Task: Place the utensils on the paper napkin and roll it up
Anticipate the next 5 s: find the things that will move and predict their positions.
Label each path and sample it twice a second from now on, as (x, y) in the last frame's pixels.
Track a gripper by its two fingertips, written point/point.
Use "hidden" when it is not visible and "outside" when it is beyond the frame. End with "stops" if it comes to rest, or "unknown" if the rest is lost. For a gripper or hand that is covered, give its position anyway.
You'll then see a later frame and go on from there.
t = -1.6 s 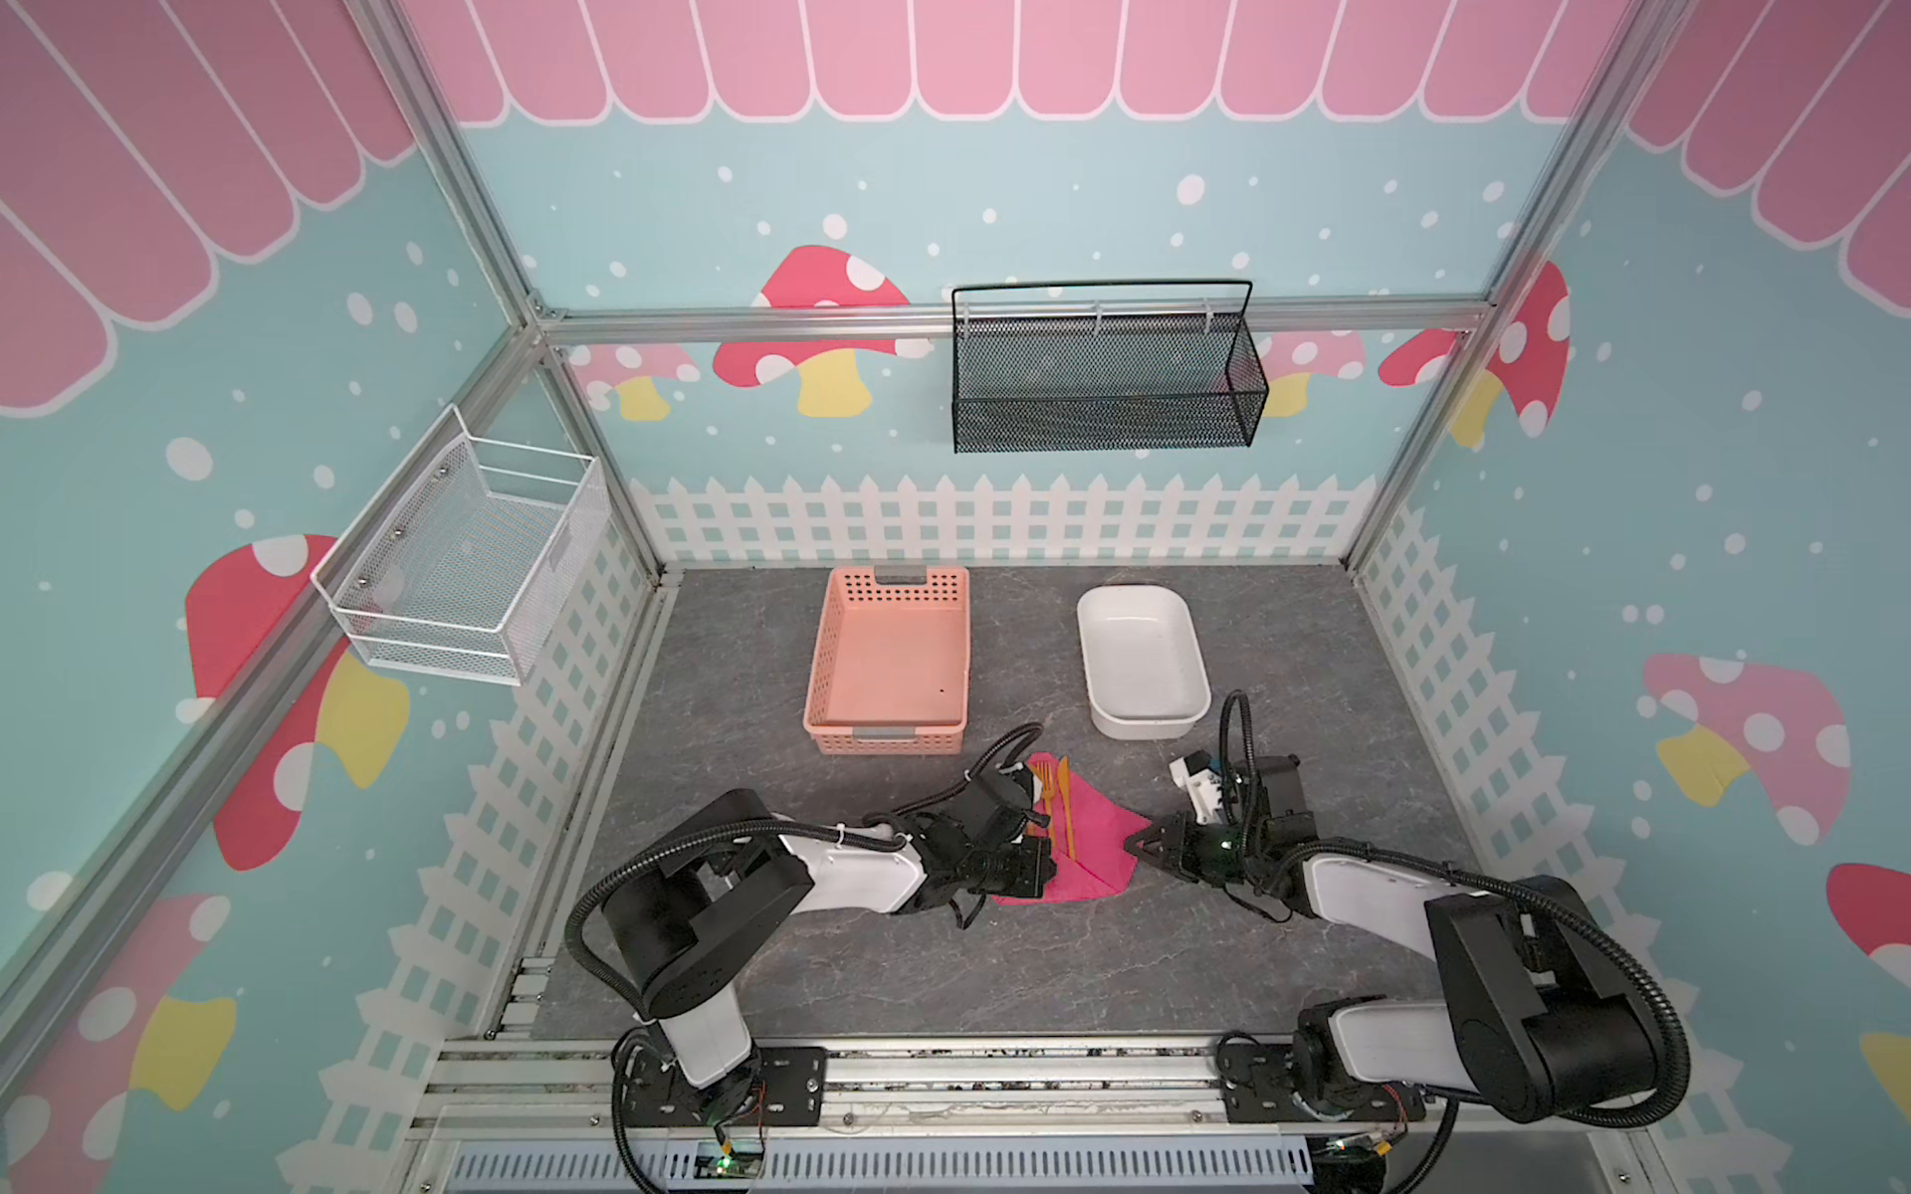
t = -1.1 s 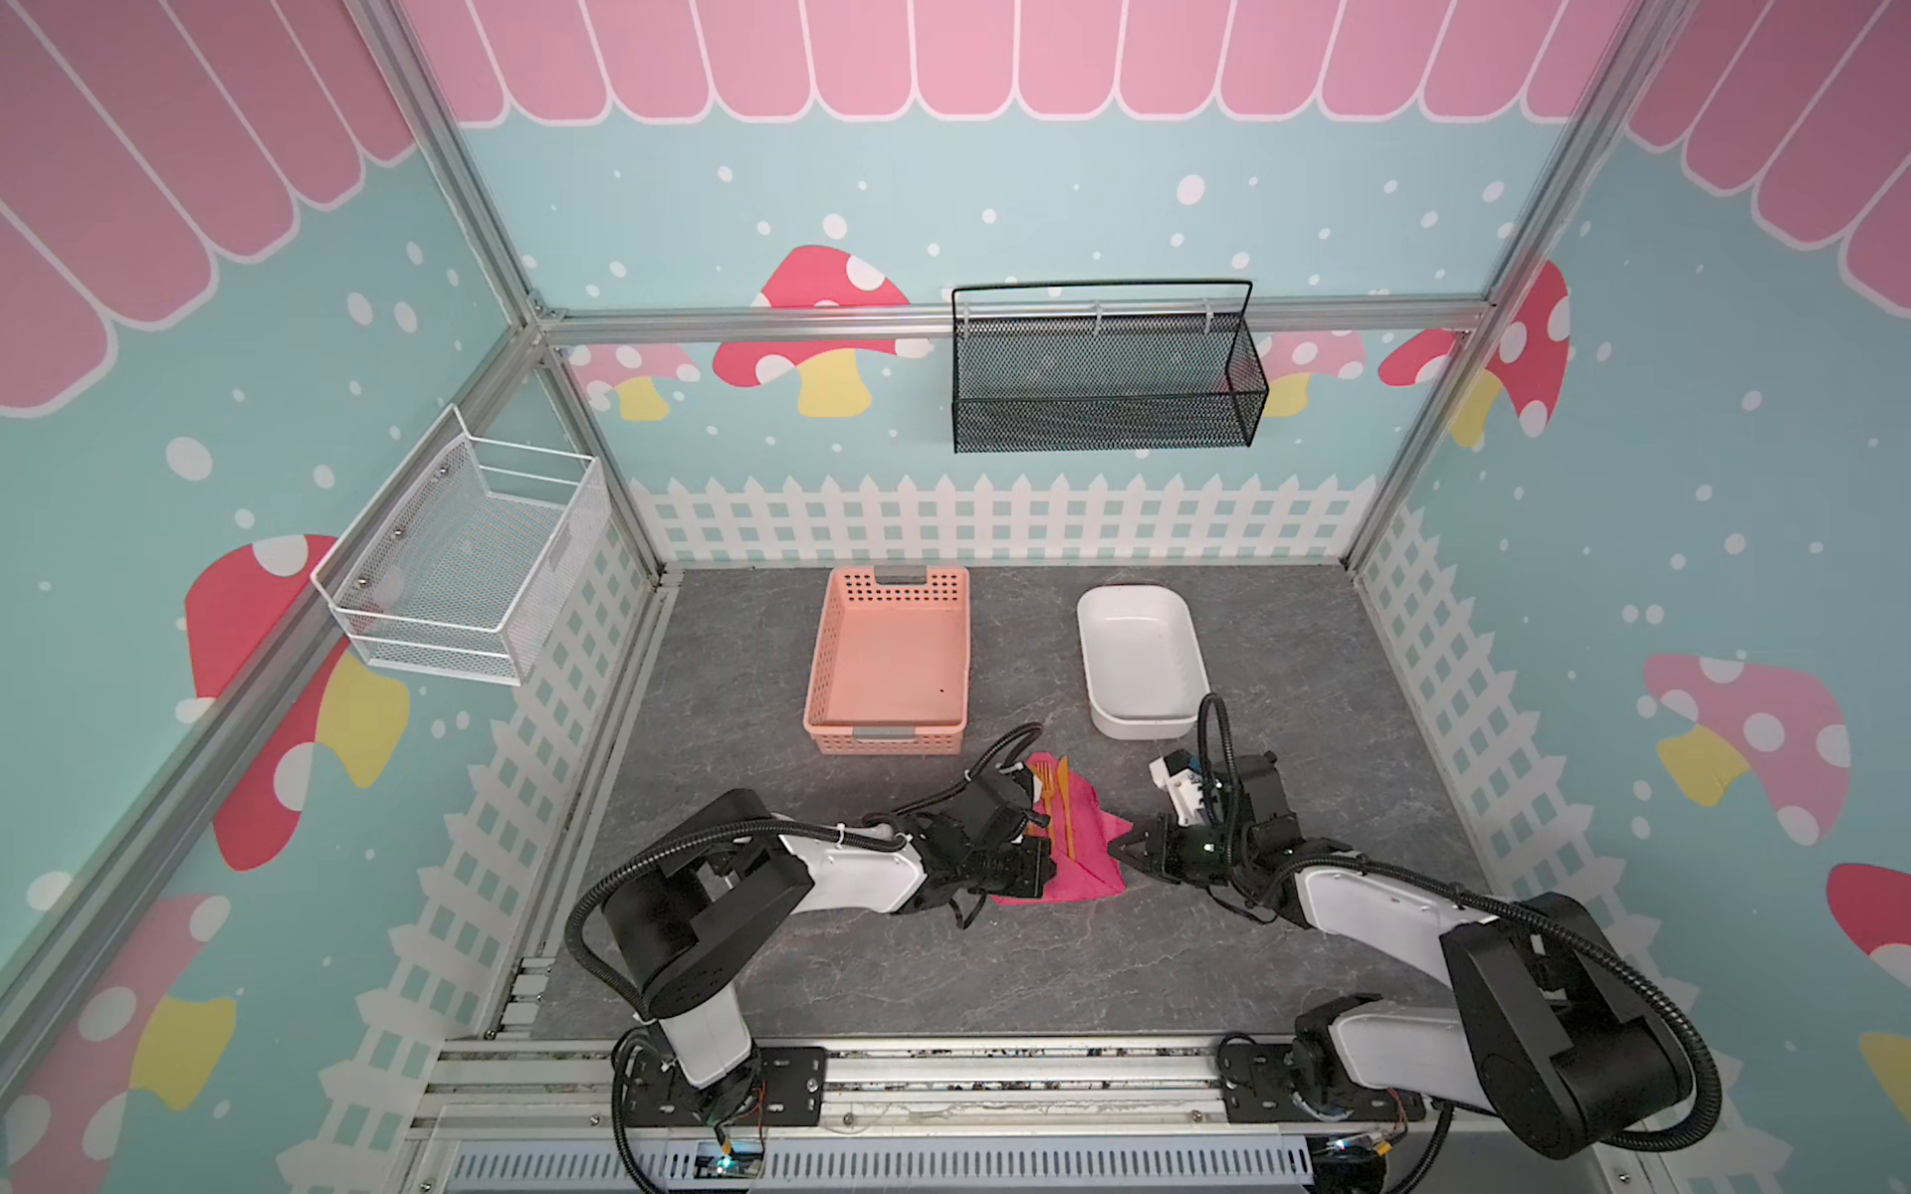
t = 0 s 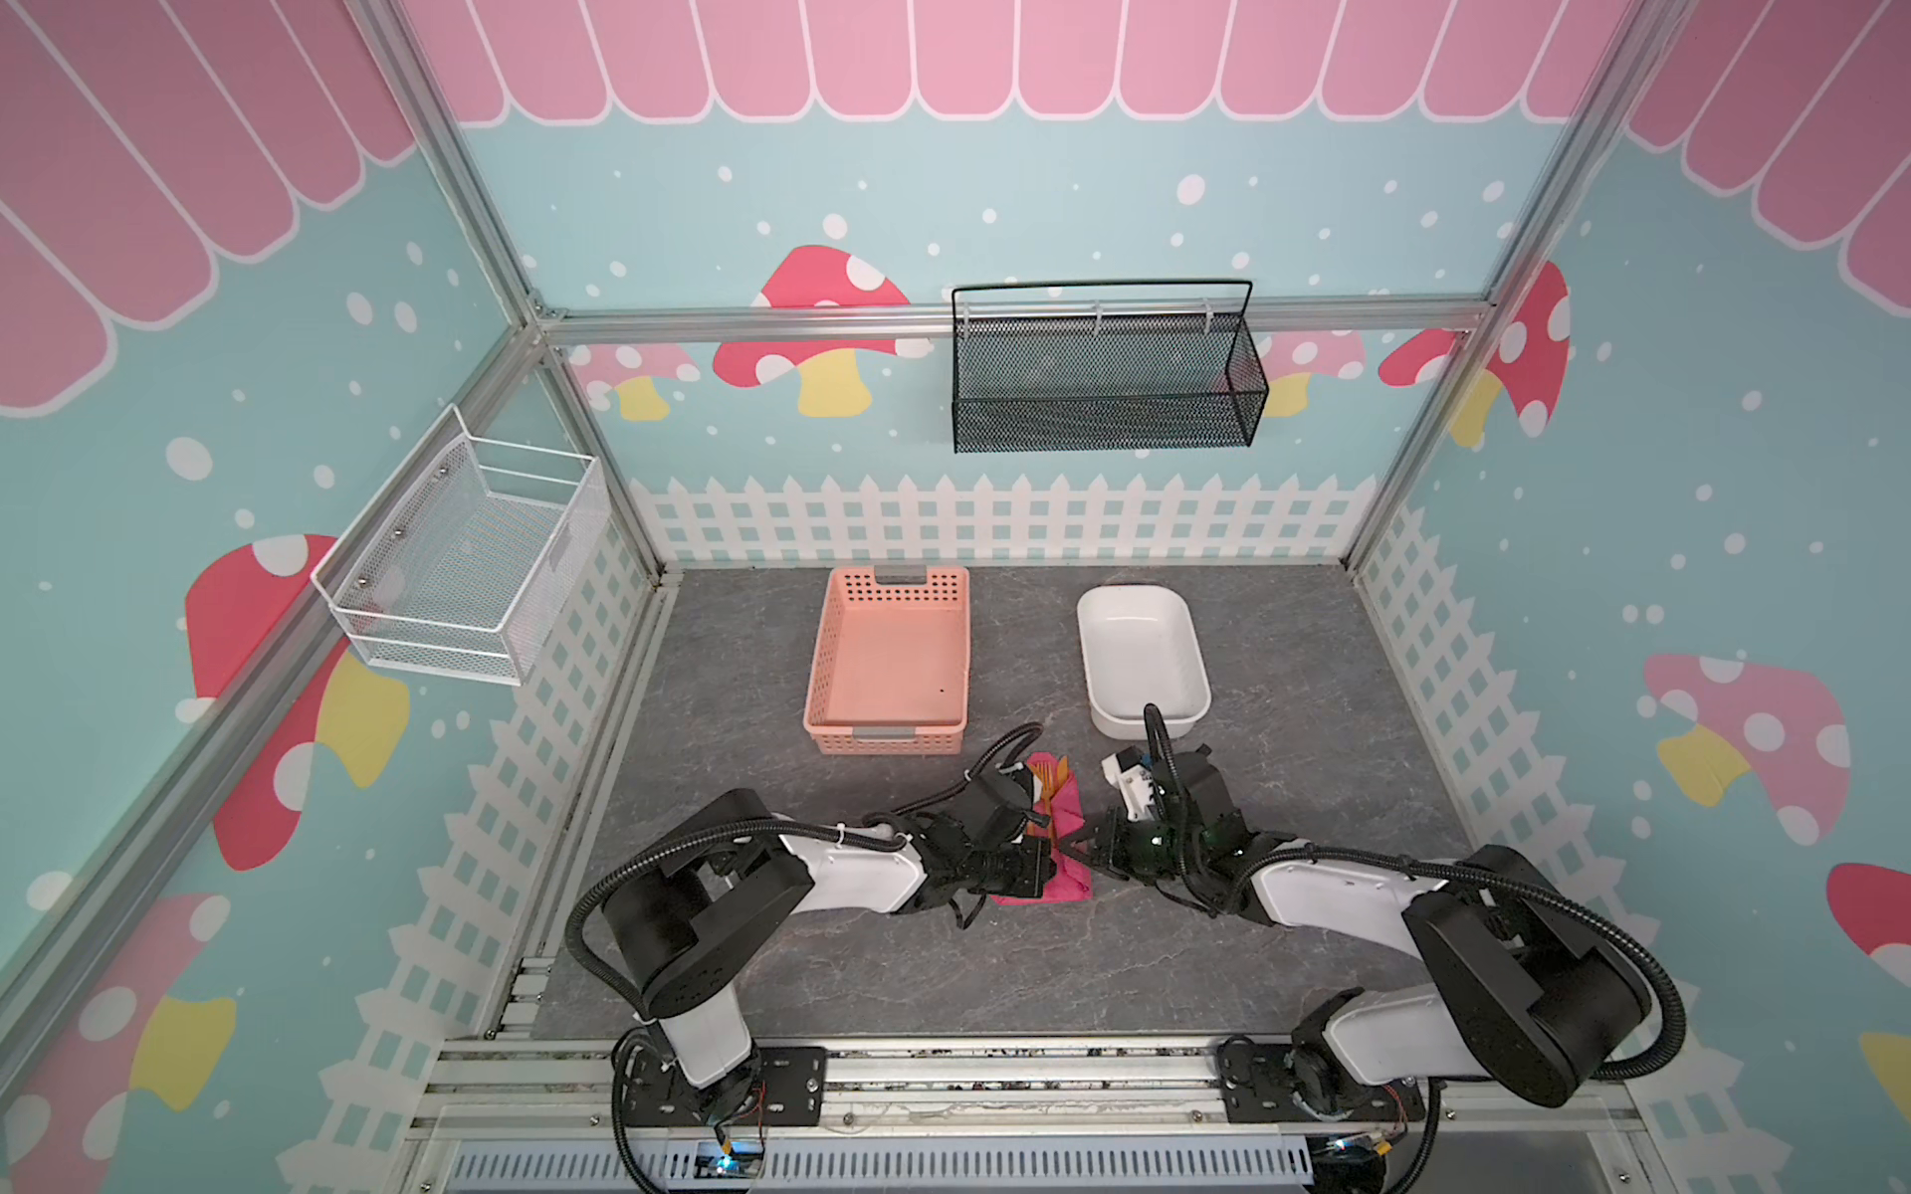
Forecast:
robot's left gripper: (1053, 870)/(1054, 870) (1042, 860)/(1043, 860) (1012, 877)/(1013, 877) (1014, 880)/(1016, 880) (1016, 880)/(1017, 880) (1016, 880)/(1017, 880) (1017, 879)/(1018, 879) (1017, 879)/(1019, 879) (1017, 879)/(1019, 879) (1017, 879)/(1019, 879) (1001, 856)/(1003, 856)
robot's right gripper: (1060, 844)/(1061, 845) (1046, 839)/(1047, 839) (1038, 838)/(1039, 839) (1032, 840)/(1034, 841) (1028, 843)/(1029, 844) (1023, 846)/(1025, 847) (1019, 847)/(1022, 849) (1016, 846)/(1019, 849) (1016, 843)/(1019, 845) stops

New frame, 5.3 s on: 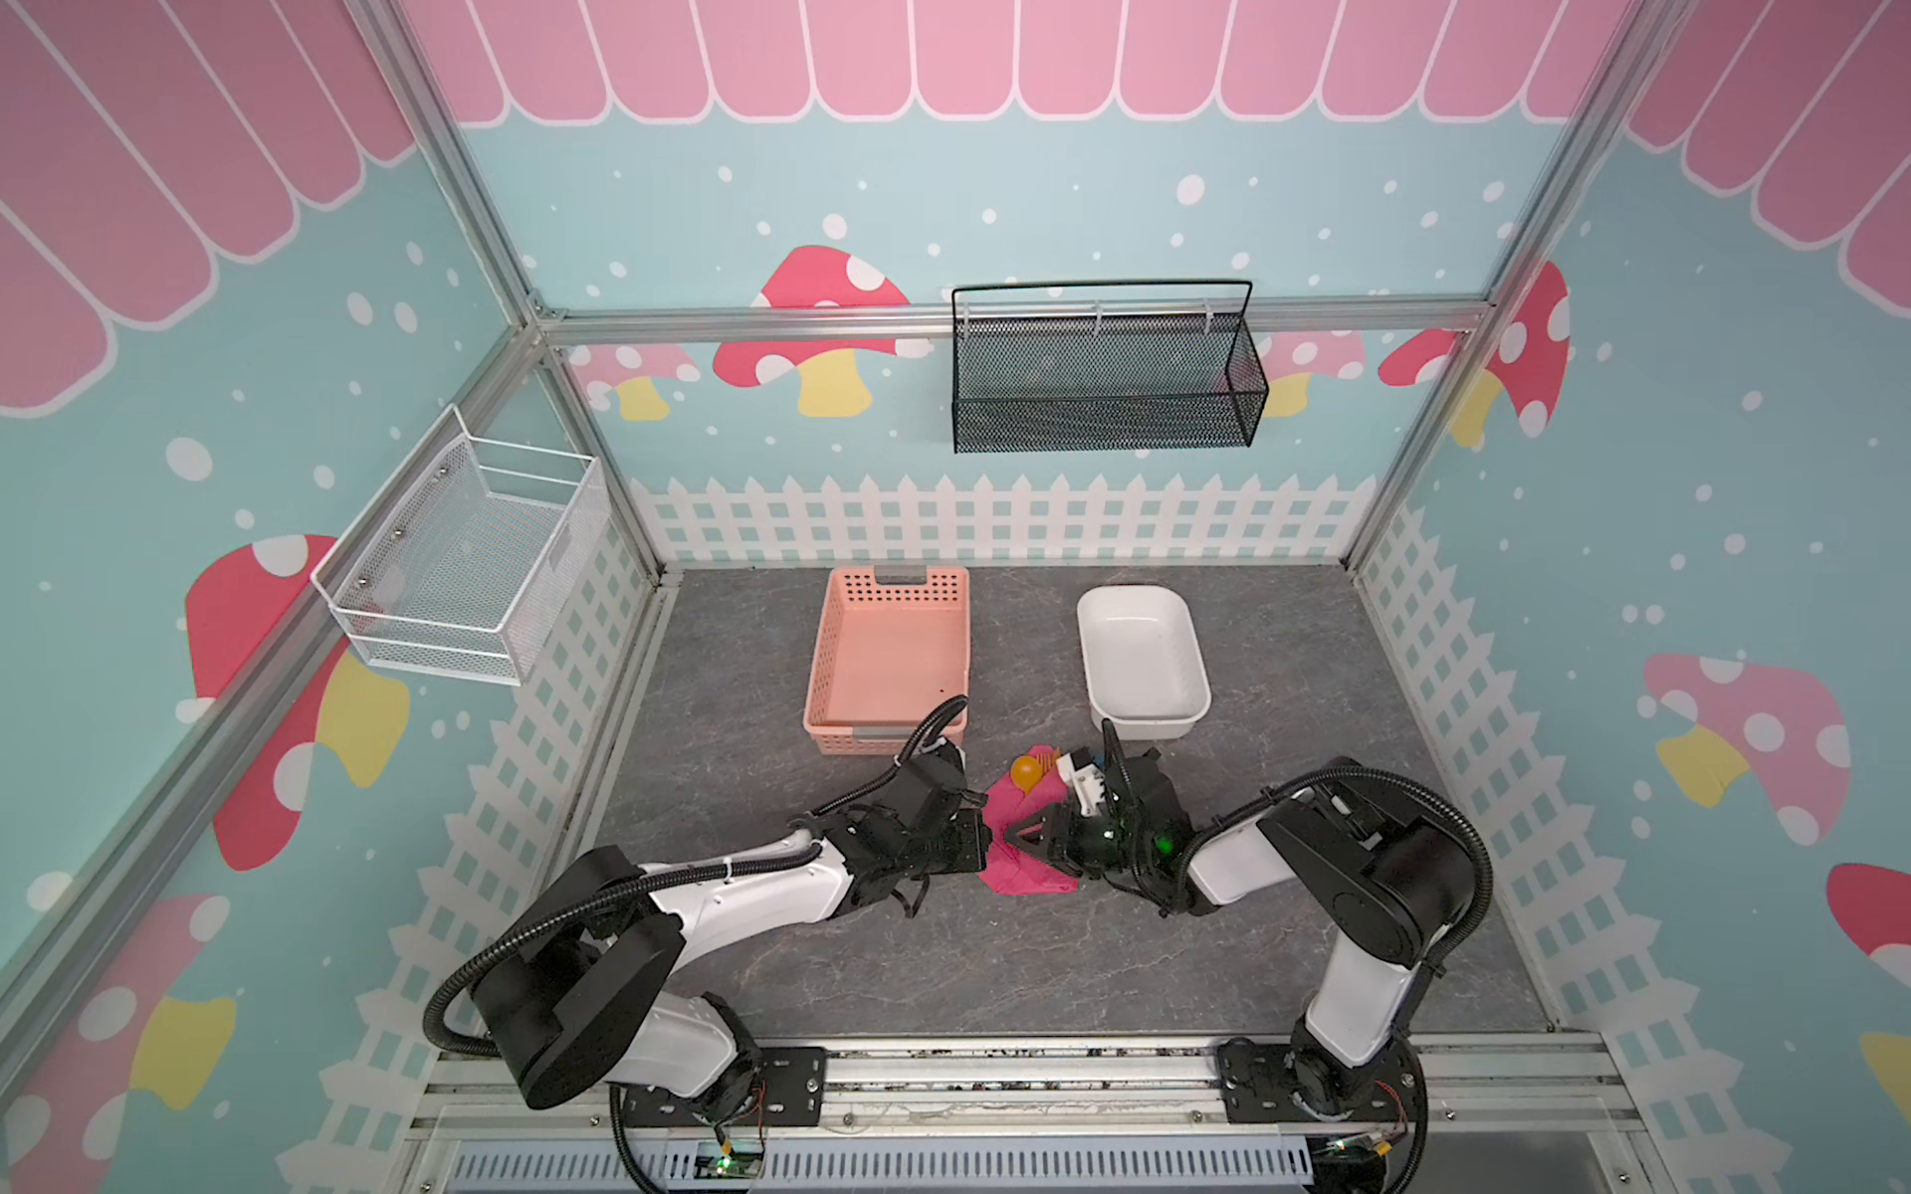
robot's right gripper: (1006, 833)/(1018, 842) (1011, 839)/(1017, 843) (1012, 840)/(1016, 843) (1013, 842)/(1017, 845) (1013, 842)/(1017, 845) (1013, 842)/(1017, 845) (1014, 837)/(1020, 841) (1054, 820)/(1060, 824) (1061, 858)/(1065, 860) (1054, 876)/(1056, 877) (1056, 881)/(1057, 882)

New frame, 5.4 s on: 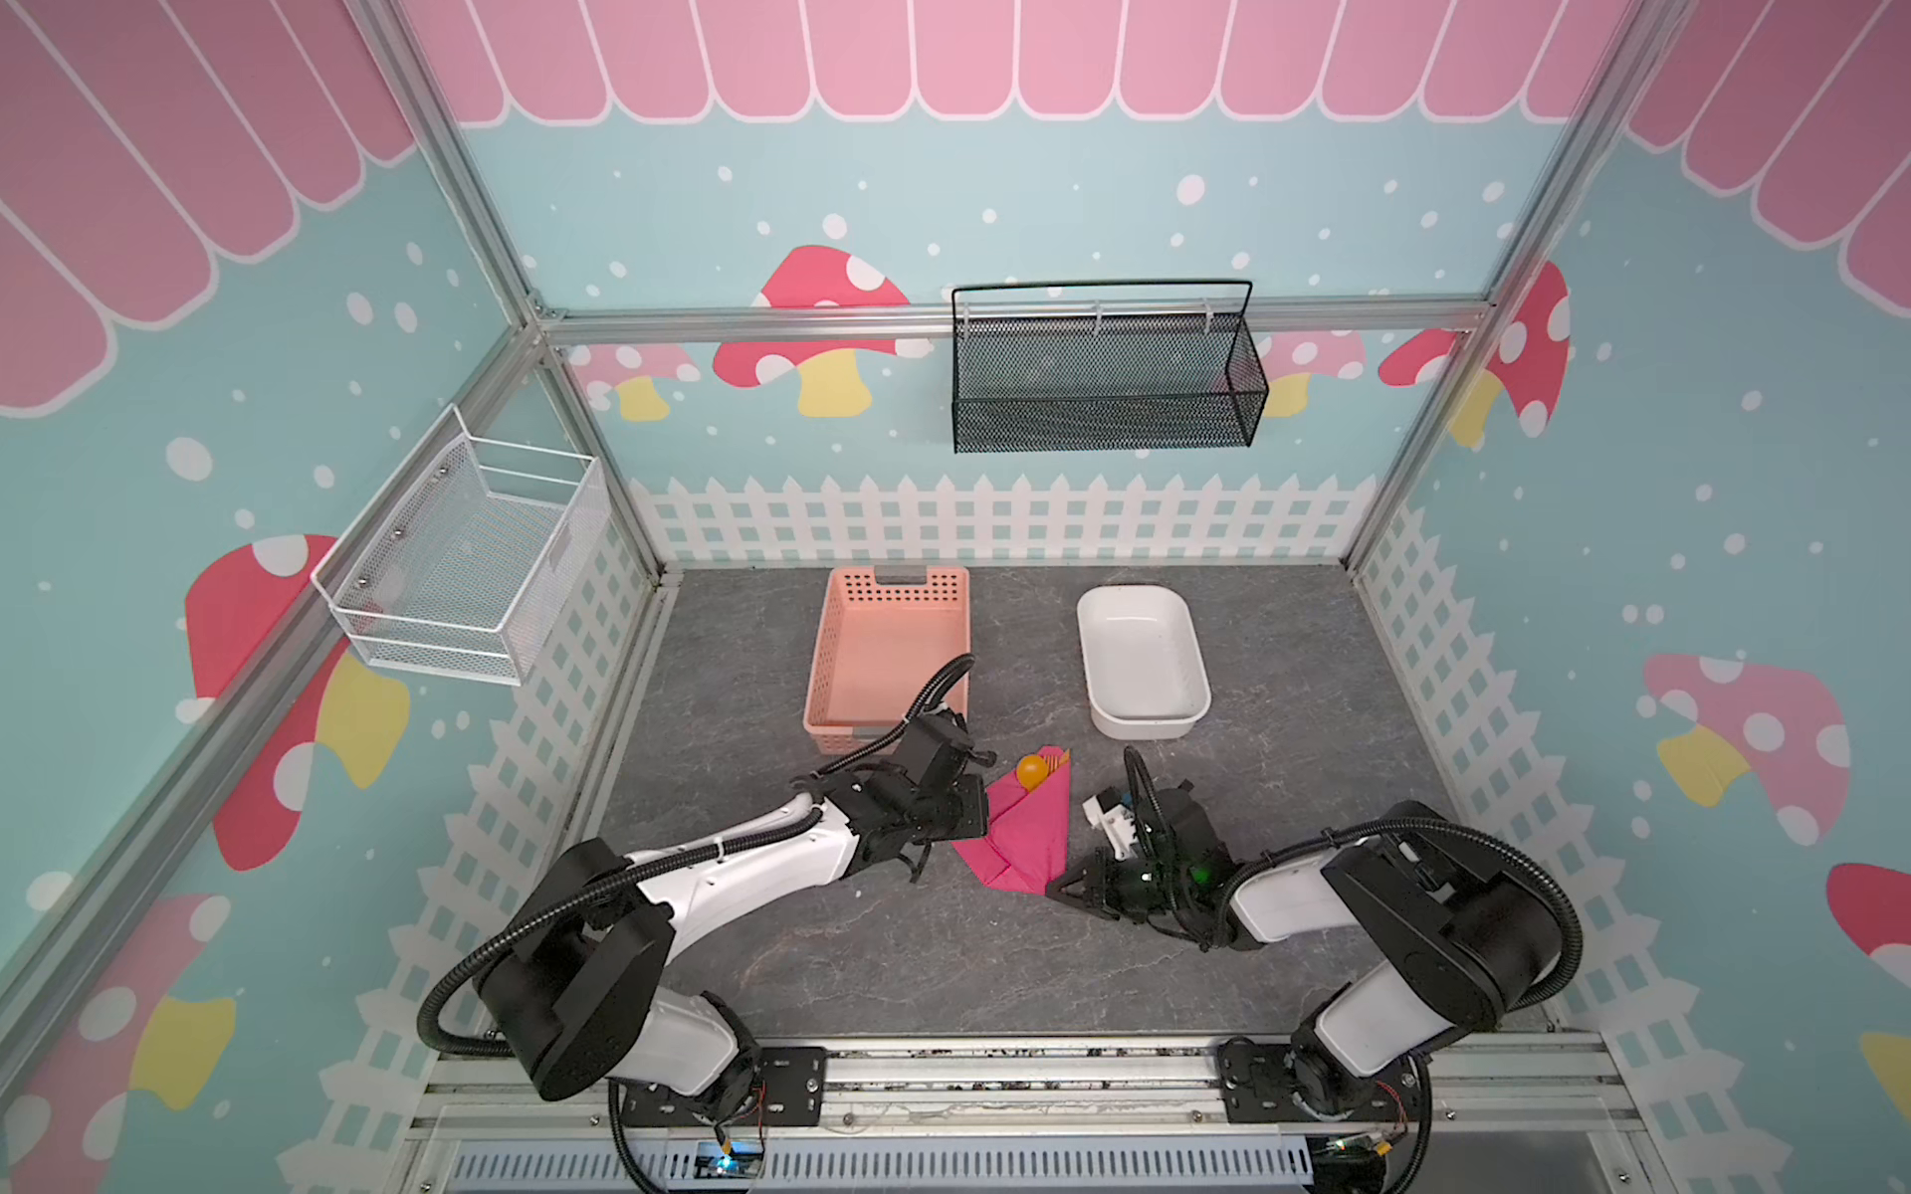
robot's left gripper: (975, 805)/(983, 804) (1009, 831)/(1016, 831) (1015, 845)/(1020, 845) (1015, 845)/(1019, 845) (1015, 850)/(1018, 850) (1004, 879)/(1006, 879) stops
robot's right gripper: (1048, 891)/(1050, 892) (1047, 898)/(1048, 899) (1048, 896)/(1051, 898) (1052, 873)/(1055, 875) (1048, 884)/(1052, 885) (1041, 922)/(1044, 923) (1053, 868)/(1055, 869) (1050, 876)/(1051, 877) (1050, 857)/(1051, 858) (1054, 855)/(1055, 855) (1054, 826)/(1055, 827)

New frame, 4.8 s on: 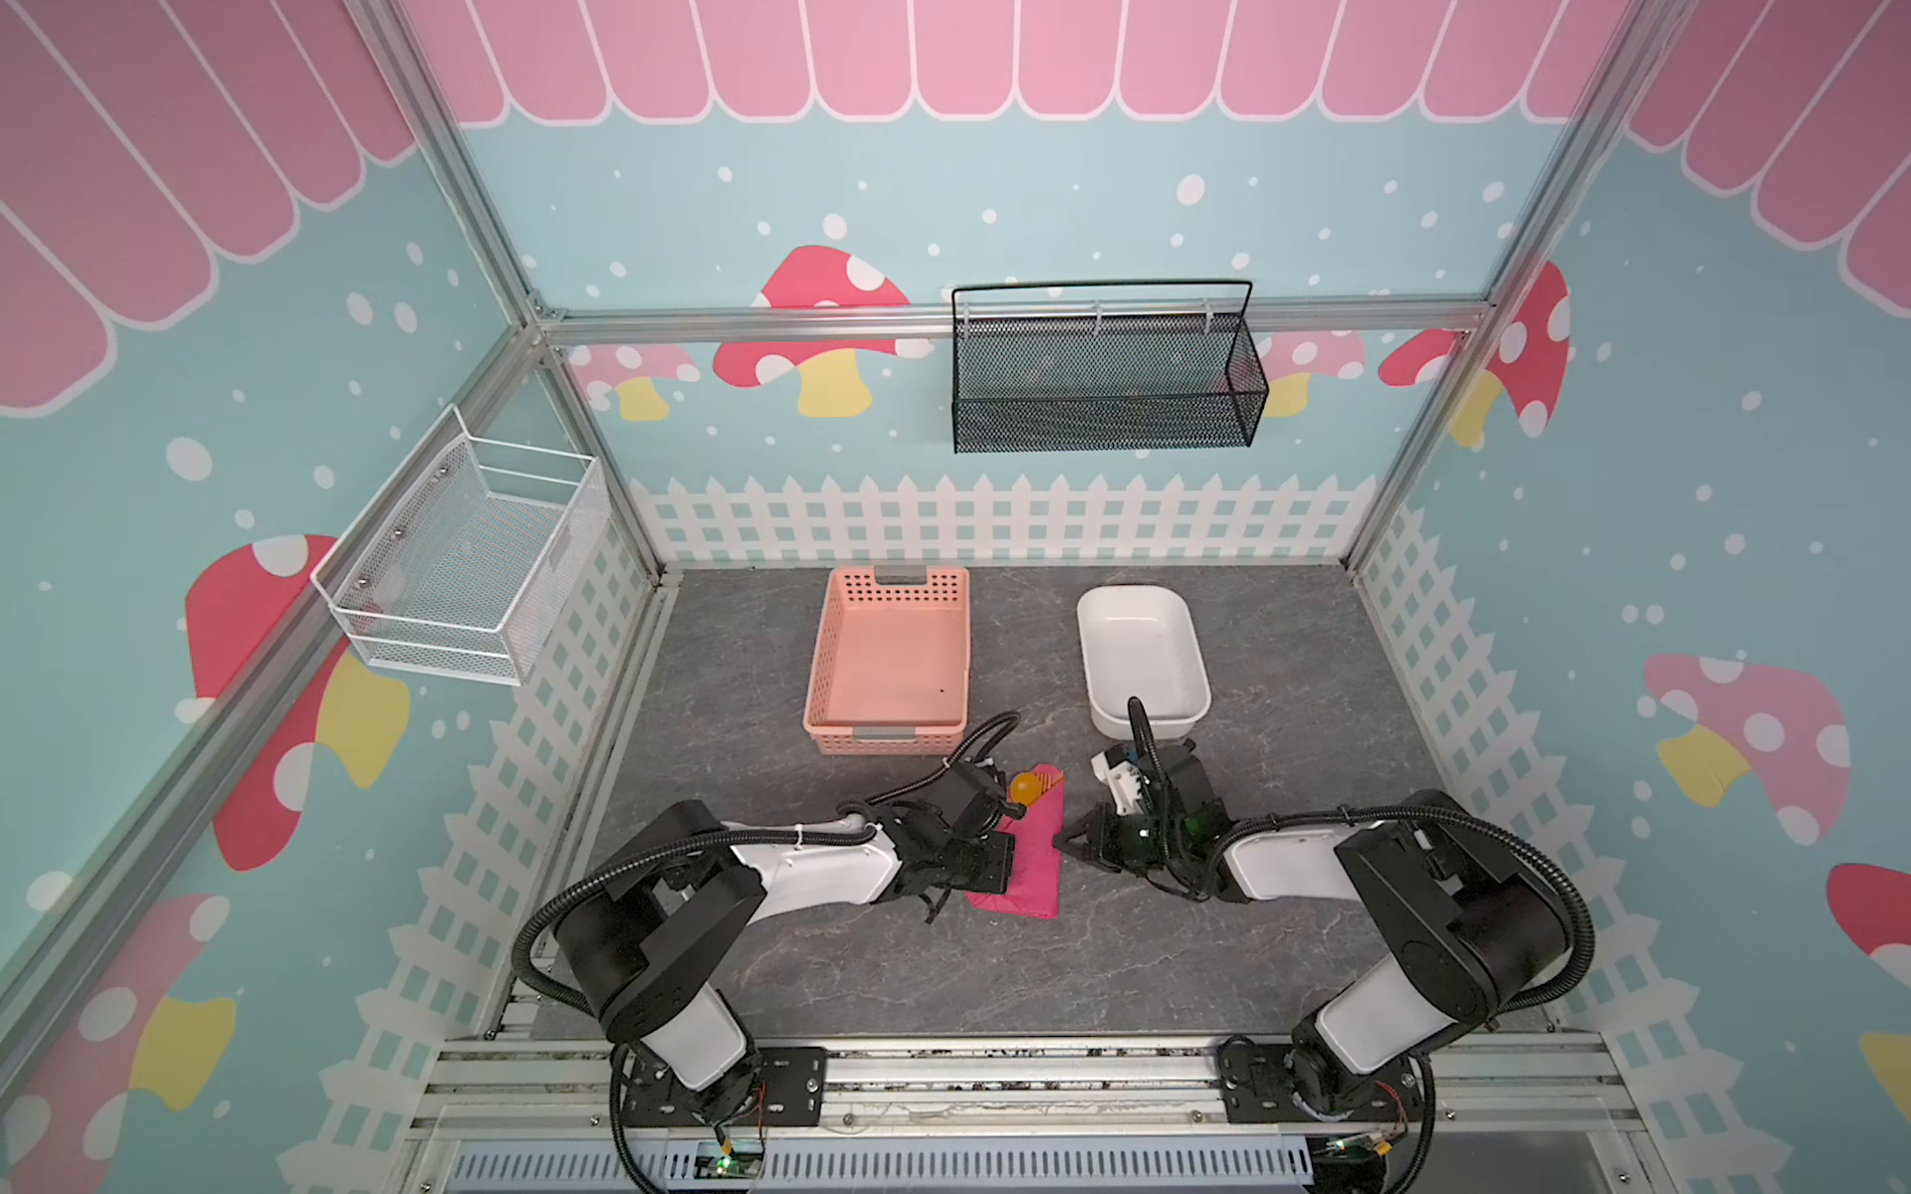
robot's right gripper: (1055, 841)/(1056, 841) (1052, 827)/(1053, 828) (1049, 868)/(1051, 868) (1043, 819)/(1045, 820) (1028, 817)/(1029, 818) (1043, 831)/(1044, 832) (1061, 810)/(1063, 810) (1064, 820)/(1065, 821) (1054, 815)/(1055, 815) (1004, 844)/(1005, 844) (1006, 847)/(1007, 847)

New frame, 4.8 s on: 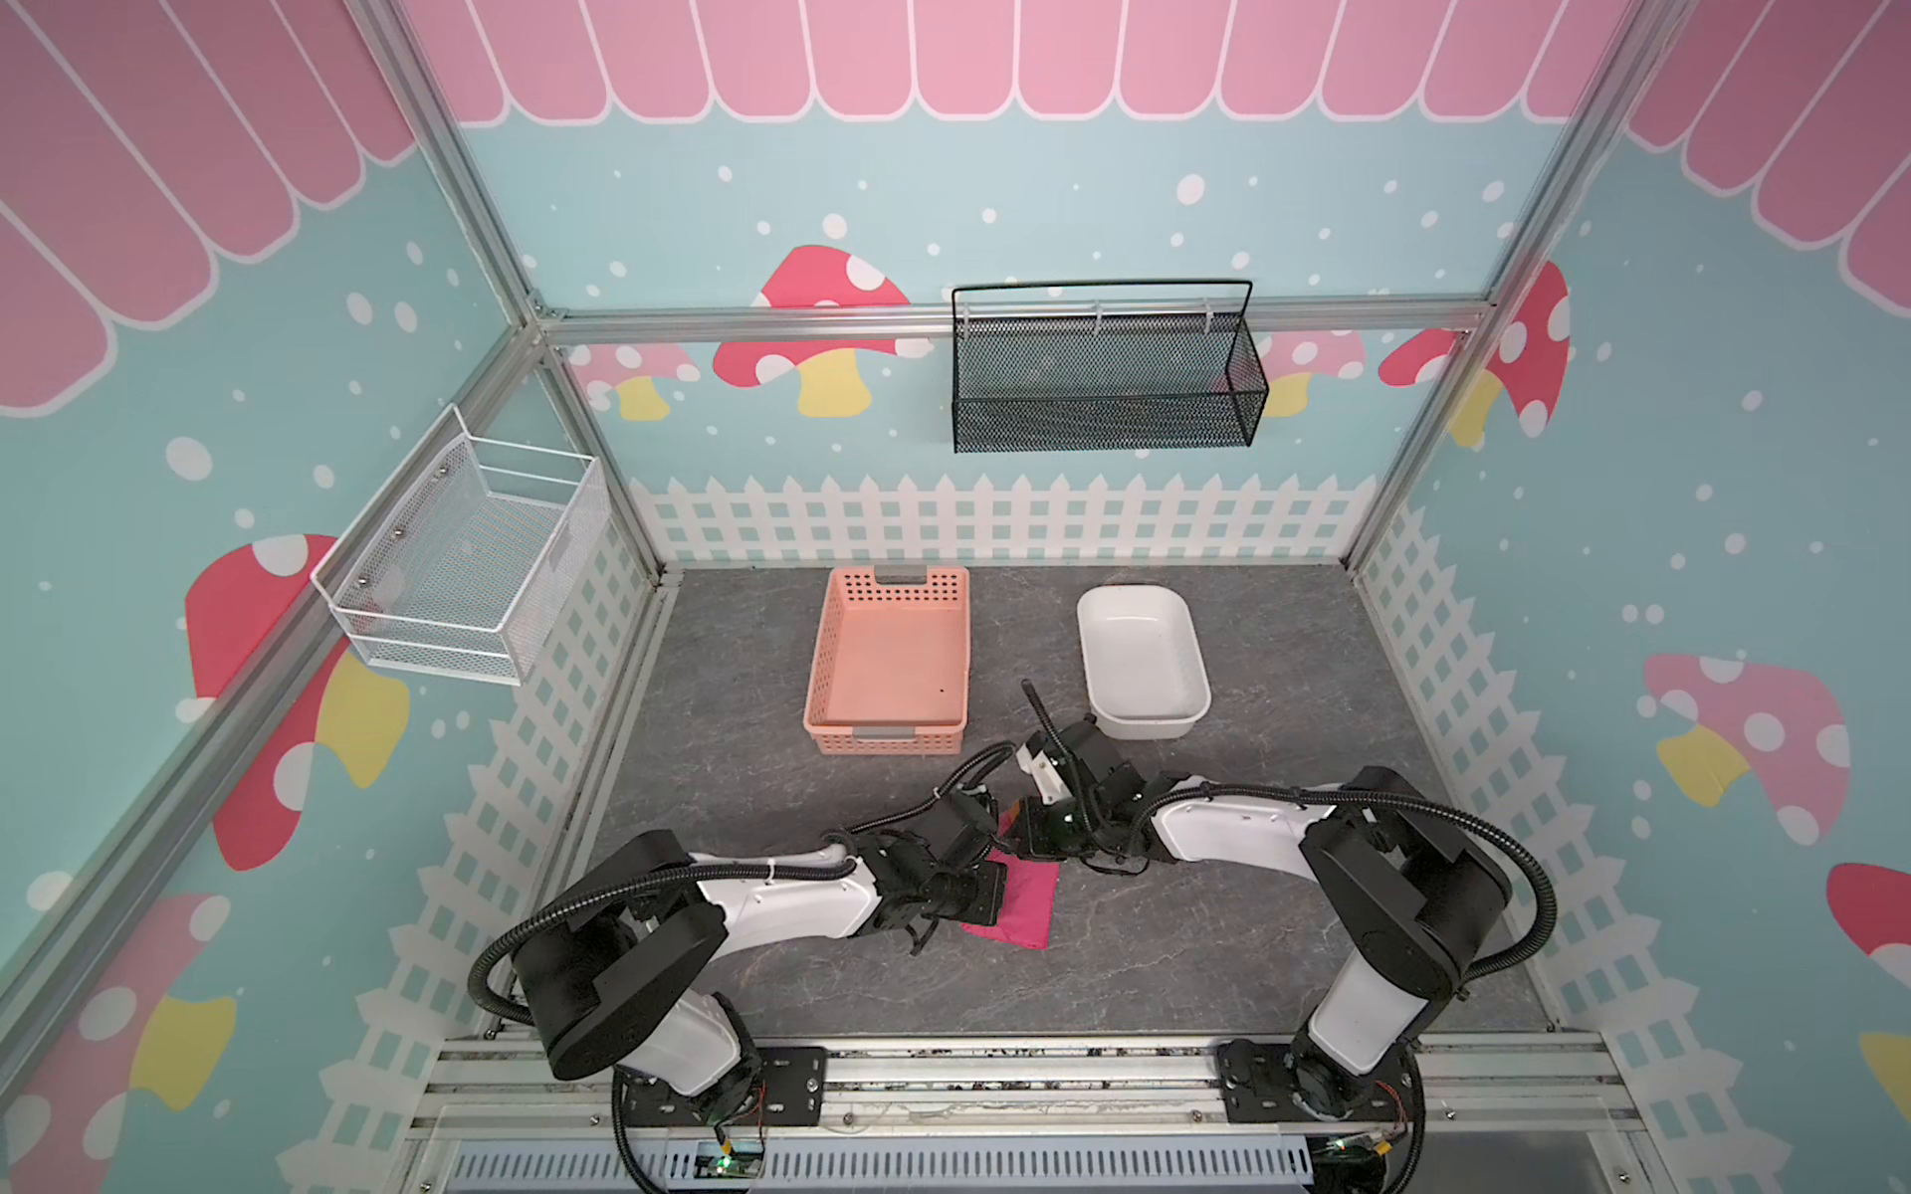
robot's right gripper: (1003, 842)/(1004, 842) (1006, 850)/(1008, 850) (1005, 850)/(1007, 850) (1005, 850)/(1007, 849) (1007, 846)/(1009, 846) (1000, 862)/(1002, 862) (1001, 885)/(1002, 885) (1007, 883)/(1009, 883) (1005, 859)/(1007, 859) stops

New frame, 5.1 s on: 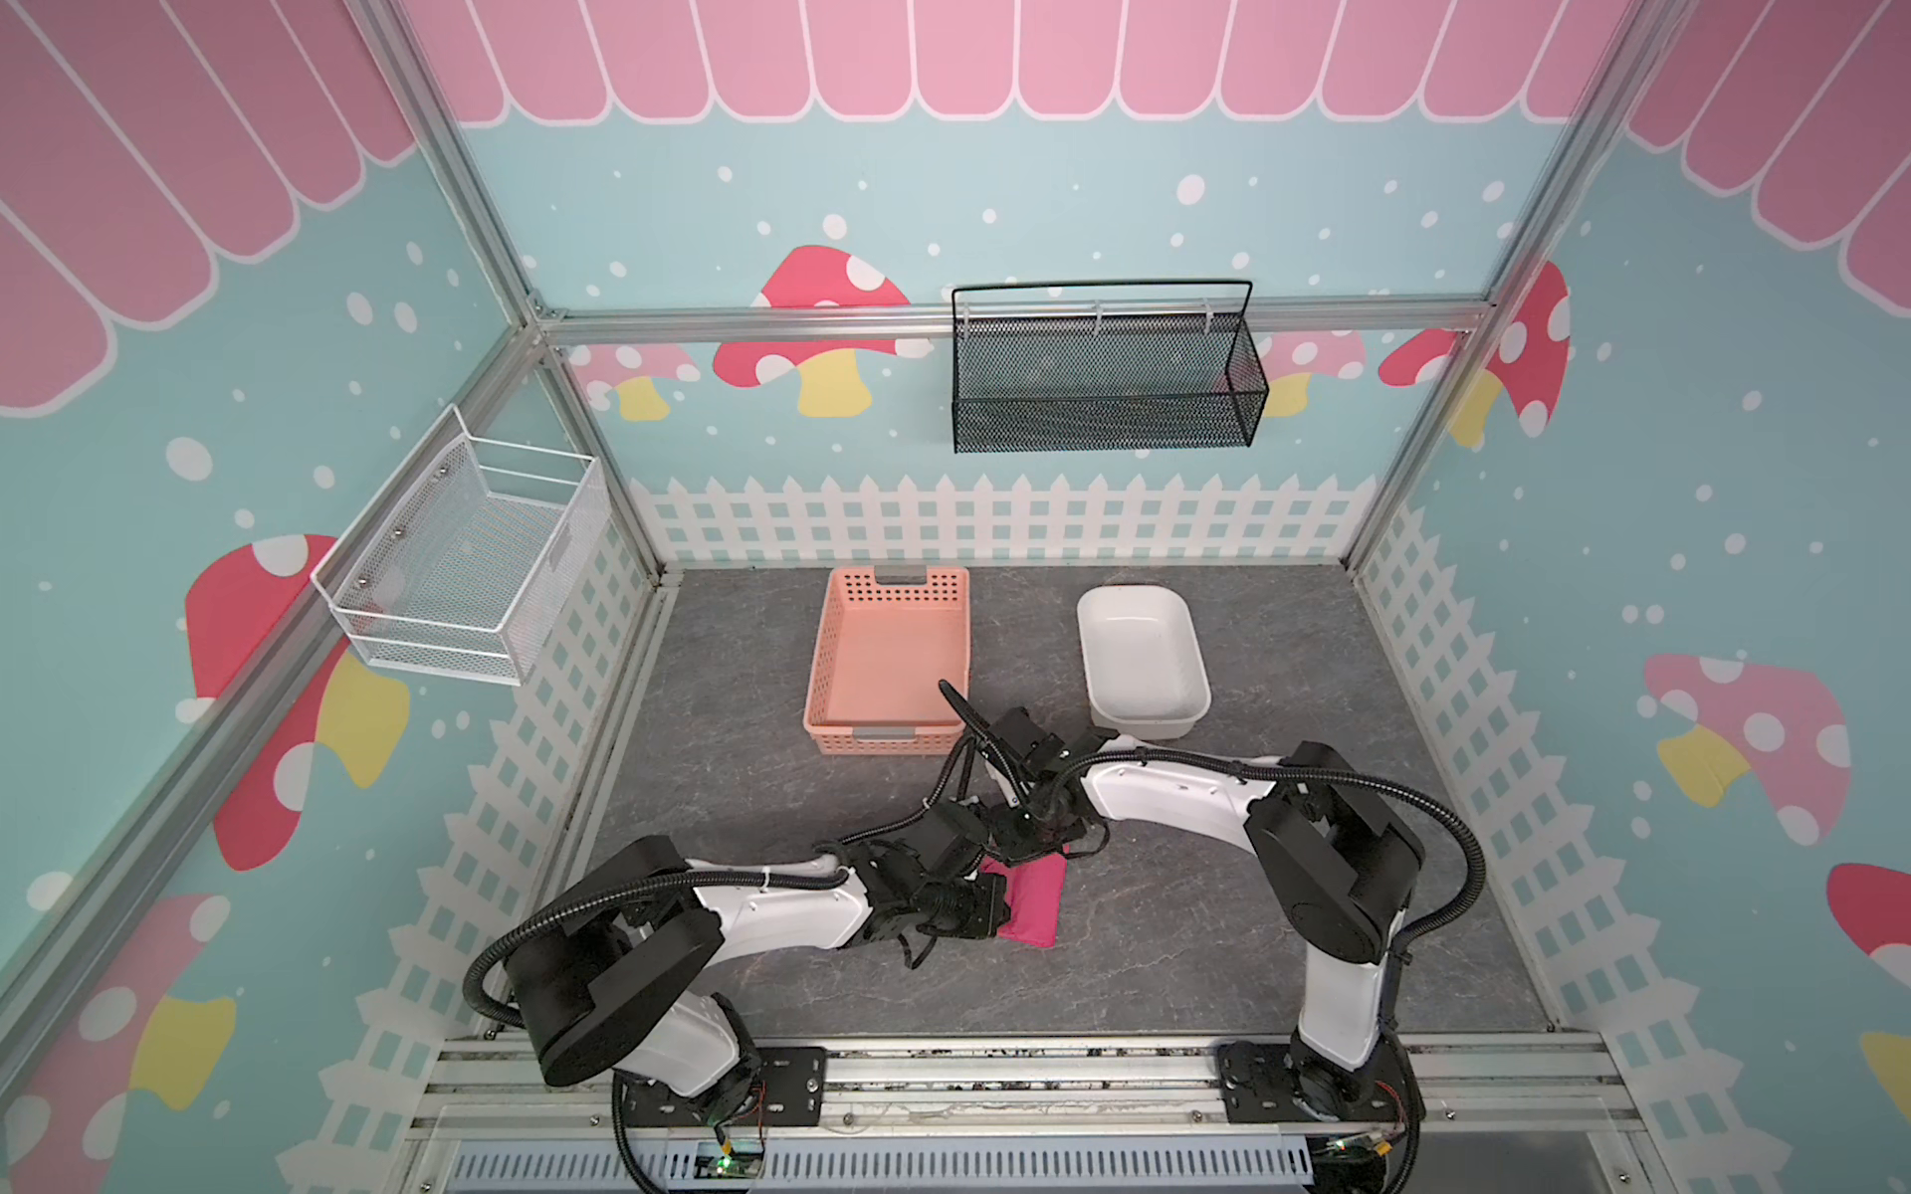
robot's left gripper: (1006, 916)/(1008, 916) (1006, 916)/(1007, 916) (1004, 916)/(1006, 916) (1000, 917)/(1004, 917) (1005, 914)/(1008, 914) (1009, 916)/(1012, 917) (980, 882)/(992, 882) (917, 878)/(941, 870) (949, 873)/(968, 863) (962, 900)/(981, 887) (960, 894)/(981, 881)

